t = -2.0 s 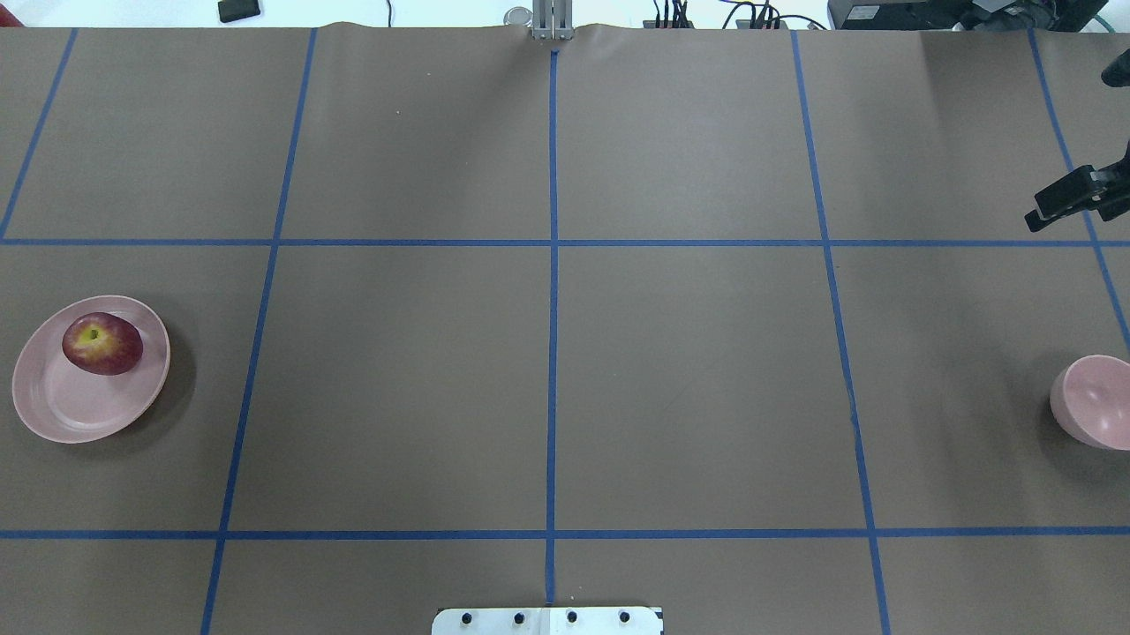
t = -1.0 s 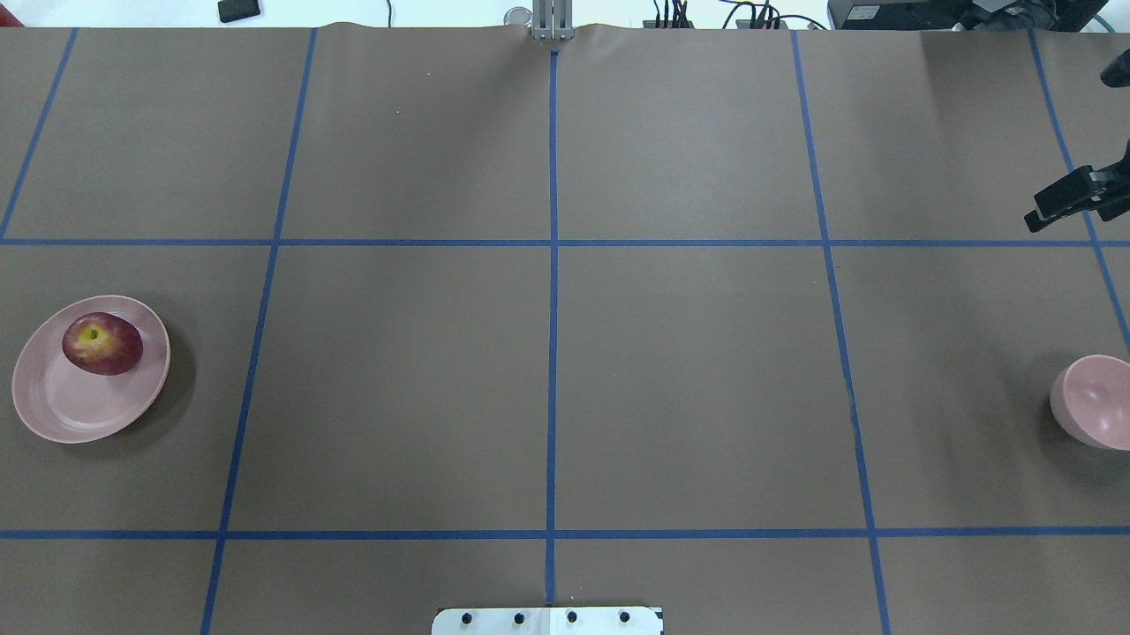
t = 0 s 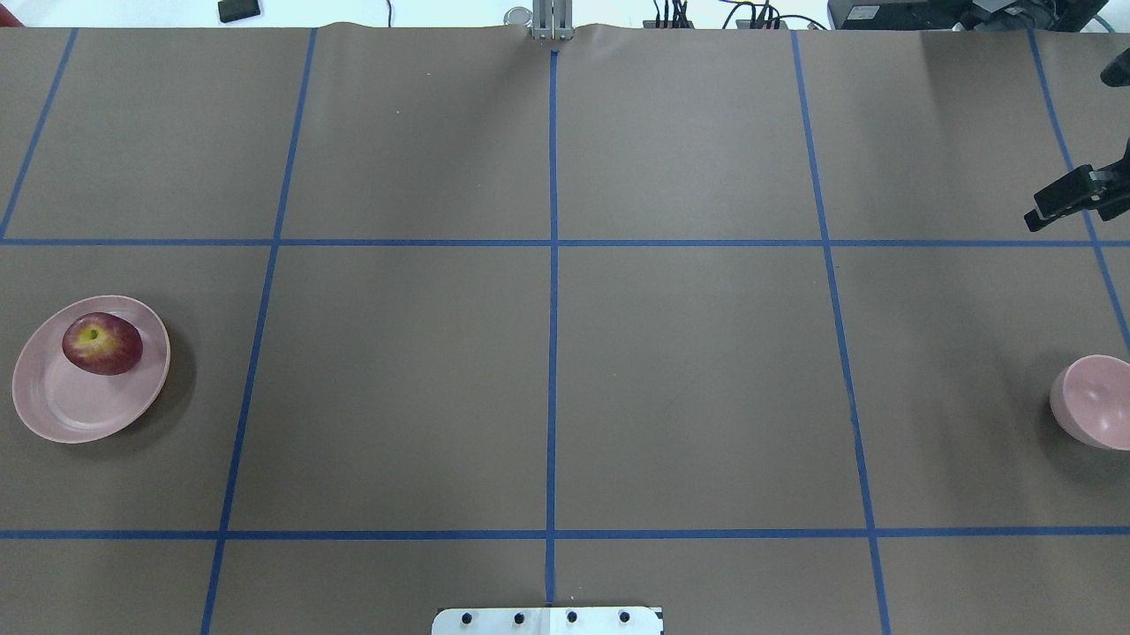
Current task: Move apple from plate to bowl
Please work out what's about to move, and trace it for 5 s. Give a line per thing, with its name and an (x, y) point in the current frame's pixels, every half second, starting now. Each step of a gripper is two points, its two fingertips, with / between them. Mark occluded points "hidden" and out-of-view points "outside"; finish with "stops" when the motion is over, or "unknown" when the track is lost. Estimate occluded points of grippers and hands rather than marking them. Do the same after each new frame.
pink bowl: (1096, 402) (1096, 402) (1096, 402) (1096, 402) (1096, 402) (1096, 402) (1096, 403) (1089, 411) (983, 331) (789, 258) (614, 242)
robot's right gripper: (1032, 225)/(1099, 215) (1035, 230)/(1103, 220) (1073, 281)/outside (1126, 359)/outside (1119, 391)/outside (1117, 406)/outside (1120, 414)/outside (1128, 410)/outside (1045, 344)/(1047, 344) (820, 276)/(823, 277) (615, 260)/(618, 261)

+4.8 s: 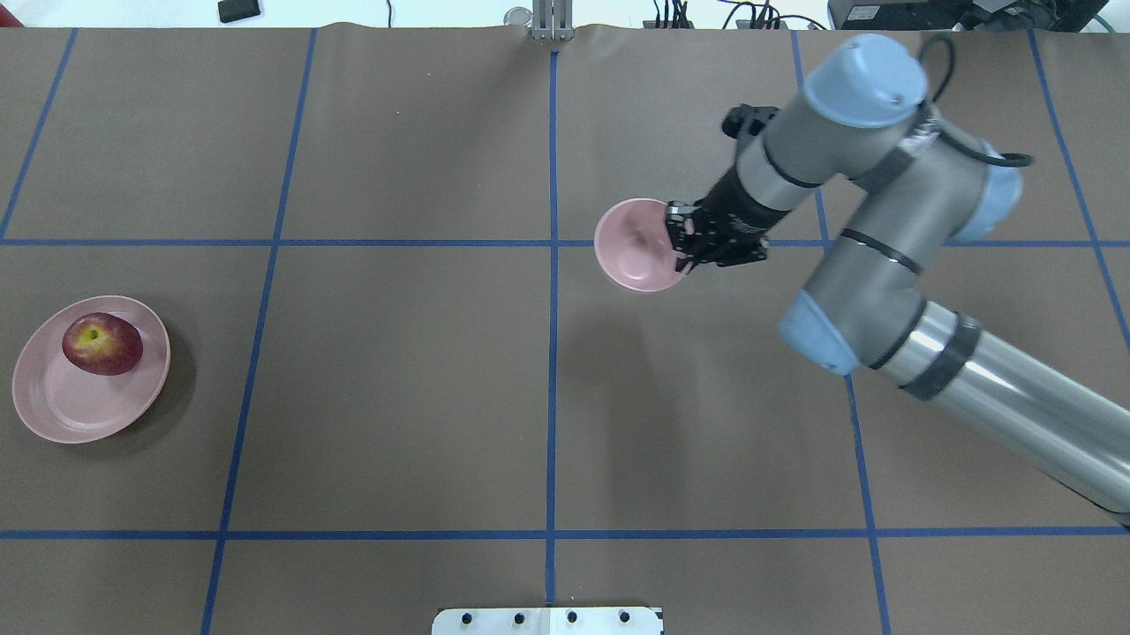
pink bowl: (643, 245) (584, 239) (546, 238) (551, 246) stops
robot's left gripper: outside outside outside outside outside outside/(43, 276) (29, 296)/(98, 316) (58, 325)/(122, 349) (59, 326)/(121, 351) (67, 326)/(128, 349) (76, 324)/(136, 347)
robot's right gripper: (688, 268)/(691, 269) (587, 257)/(590, 258) (585, 257)/(588, 258) (586, 264)/(591, 265) (571, 252)/(610, 265) (737, 226)/(803, 248) (832, 252)/(898, 266) stops

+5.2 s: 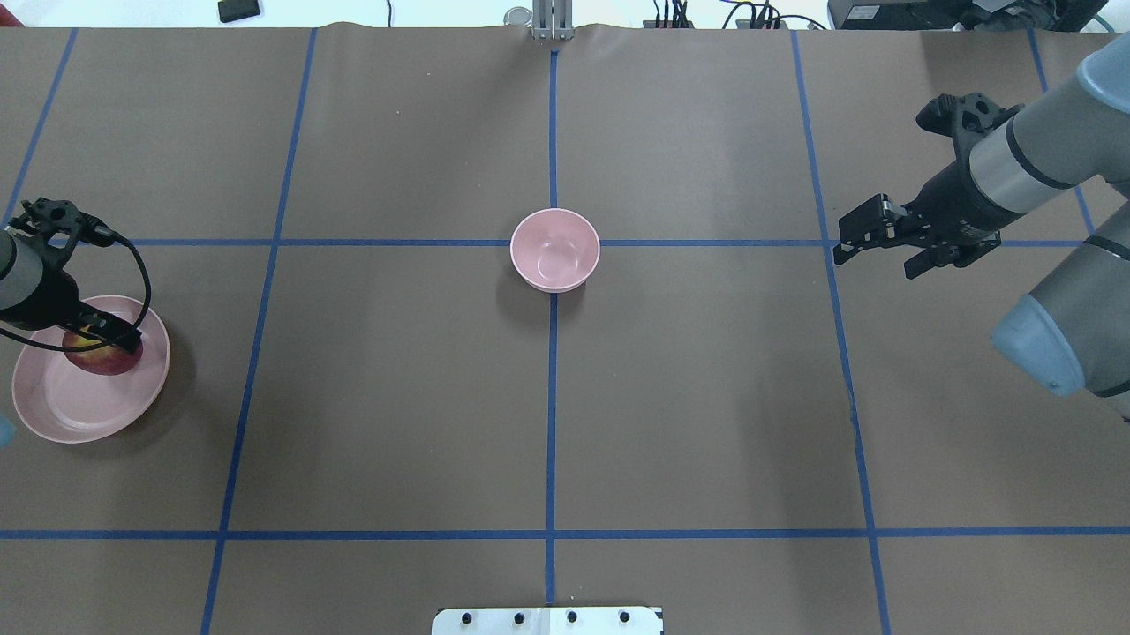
red apple: (102, 344) (102, 344) (105, 344) (147, 328) (229, 296) (430, 244) (532, 220) (552, 224) (554, 235) (556, 246) (553, 250)
robot's left gripper: (77, 325)/(137, 348) (78, 328)/(138, 351) (82, 330)/(140, 353) (99, 329)/(149, 348) (193, 284)/(251, 296) (415, 244)/(477, 244) (523, 209)/(581, 208) (534, 225)/(589, 225) (535, 235)/(590, 236) stops
robot's right gripper: (837, 259)/(903, 272) (837, 260)/(903, 272) (838, 260)/(904, 273) (840, 256)/(906, 269) (889, 260)/(955, 271) (963, 277)/(1028, 281) stops

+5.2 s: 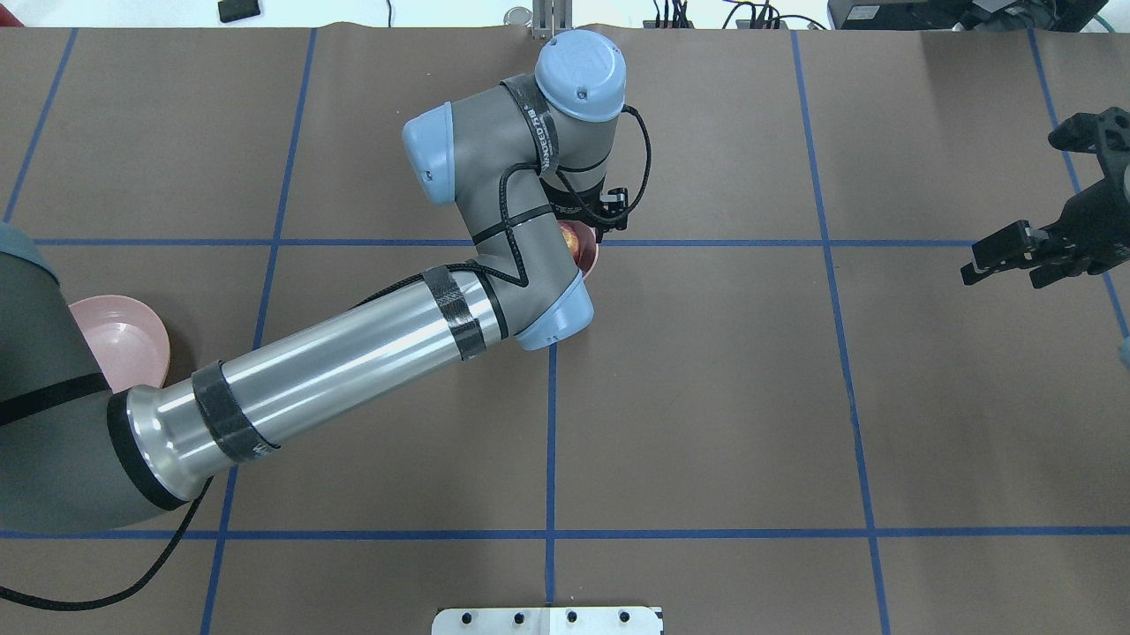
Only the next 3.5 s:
robot's left gripper: (528, 226)/(593, 228) (379, 235)/(451, 246) (108, 209)/(180, 239) outside/(6, 244) outside outside outside outside
robot's right gripper: (967, 279)/(1032, 281) (994, 275)/(1059, 276) (1034, 265)/(1099, 264) (1063, 270)/(1128, 266) (1070, 272)/outside (1098, 267)/outside (1128, 262)/outside outside

